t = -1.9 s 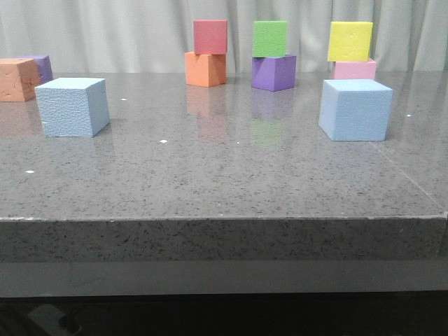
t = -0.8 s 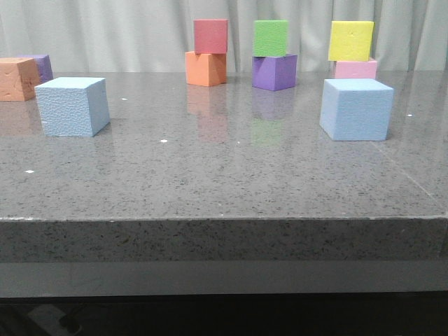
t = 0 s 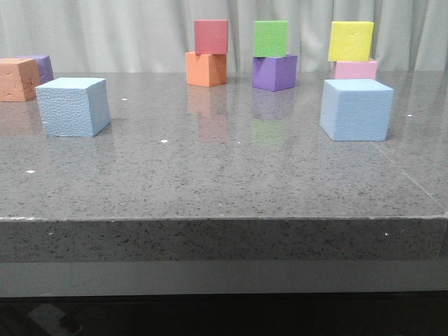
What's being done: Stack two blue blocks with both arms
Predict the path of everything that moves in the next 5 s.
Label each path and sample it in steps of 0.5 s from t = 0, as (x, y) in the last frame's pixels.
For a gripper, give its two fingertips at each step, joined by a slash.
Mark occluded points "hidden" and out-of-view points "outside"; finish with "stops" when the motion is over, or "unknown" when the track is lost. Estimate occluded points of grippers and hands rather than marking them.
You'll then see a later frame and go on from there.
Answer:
light blue foam block: (356, 109) (356, 109) (356, 109) (356, 109) (356, 109) (356, 109) (356, 109) (356, 109) (349, 104) (312, 83) (271, 90)
robot's right gripper: outside outside outside outside outside outside/(411, 8) (329, 53)/(379, 57) (321, 95)/(374, 97) (323, 99)/(362, 102) (273, 67)/(314, 71) (214, 86)/(254, 89)

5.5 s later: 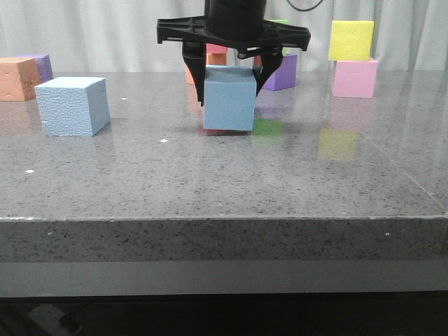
light blue foam block: (230, 98) (229, 106) stops
robot's left gripper: outside outside outside outside outside outside outside outside outside (30, 49)/(77, 53) (53, 86)/(101, 89)
robot's right gripper: (206, 89)/(245, 92) (203, 86)/(252, 90) outside outside outside outside outside stops

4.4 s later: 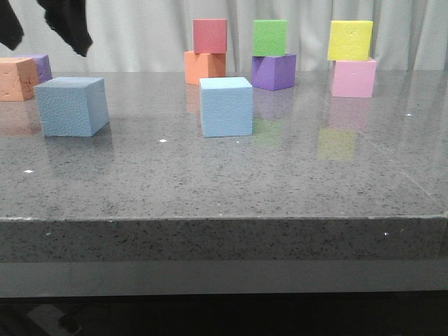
light blue foam block: (72, 106) (72, 106) (75, 106) (81, 100) (157, 18) (203, 22) (225, 42) (226, 51) (226, 58) stops
robot's left gripper: (22, 44)/(70, 49) (50, 83)/(99, 87) (60, 107)/(106, 109) (68, 105)/(102, 106) (150, 13)/(173, 15) (225, 3)/(233, 15) (225, 38)/(229, 52) (226, 39)/(230, 56) (226, 37)/(231, 56) outside outside

